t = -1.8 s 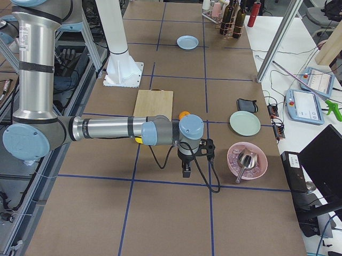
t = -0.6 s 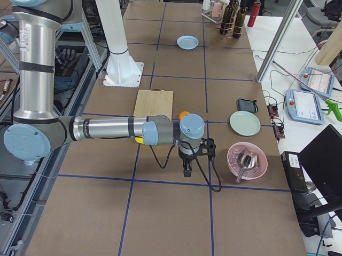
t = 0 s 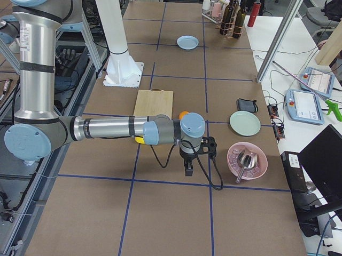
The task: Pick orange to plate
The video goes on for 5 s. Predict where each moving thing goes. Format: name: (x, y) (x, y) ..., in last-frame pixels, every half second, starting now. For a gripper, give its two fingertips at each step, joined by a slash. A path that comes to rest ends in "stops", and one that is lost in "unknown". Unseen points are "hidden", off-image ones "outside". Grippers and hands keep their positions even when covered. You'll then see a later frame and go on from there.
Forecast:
light blue plate: (188, 42) (188, 42) (188, 42) (188, 42) (188, 42) (188, 43) (190, 46) (193, 49) (194, 53) (190, 61) (186, 69)
robot's left gripper: outside (192, 4)/(189, 6) (192, 19)/(191, 22) (191, 30)/(191, 33) (188, 35)/(187, 38) (186, 37)/(186, 40) (186, 39)/(186, 40) (188, 40)/(188, 41) (190, 51)/(190, 51) (183, 65)/(183, 65) (181, 68)/(181, 68)
robot's right gripper: (186, 154)/(187, 172) (187, 153)/(189, 171) (187, 150)/(189, 167) (187, 148)/(189, 165) (186, 146)/(189, 163) (186, 145)/(189, 162) (186, 145)/(189, 162) (186, 144)/(189, 162) (187, 144)/(191, 161) stops

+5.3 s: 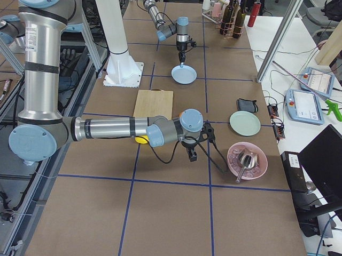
orange fruit: (185, 117) hidden hidden hidden (185, 117) (185, 117) (185, 117) (185, 117) (185, 117) (184, 107) (183, 90)
robot's left gripper: (180, 68)/(181, 68) (181, 64)/(183, 66) (186, 52)/(186, 54) (187, 42)/(187, 44) (188, 40)/(187, 42) stops
robot's right gripper: (186, 141)/(191, 157) (187, 126)/(188, 142) (188, 112)/(189, 126) (187, 103)/(187, 114) (185, 107)/(185, 118) (184, 108)/(185, 119) (184, 111)/(185, 121) (183, 112)/(184, 122) (185, 113)/(186, 123) (185, 108)/(186, 116) (186, 84)/(187, 92)

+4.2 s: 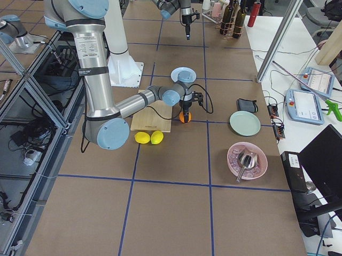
orange fruit: (185, 117) (184, 100) (183, 83) (183, 74) (183, 74) (184, 74) (184, 74) (184, 75) (184, 75) hidden (184, 75)
robot's left gripper: (188, 39)/(187, 41) (188, 38)/(187, 40) (188, 38)/(187, 40) (188, 38)/(187, 40) (188, 38)/(187, 40) (188, 38)/(187, 41) (188, 38)/(187, 41) (188, 38)/(187, 41) (189, 34)/(187, 37) (198, 15)/(194, 20) outside
robot's right gripper: (185, 113)/(186, 122) (187, 99)/(188, 107) (183, 75)/(184, 82) (185, 70)/(185, 77) (184, 71)/(184, 78) (184, 71)/(184, 78) (184, 73)/(184, 79) (185, 68)/(184, 76) (188, 70)/(188, 80) (197, 97)/(199, 110) (205, 129)/(210, 144)

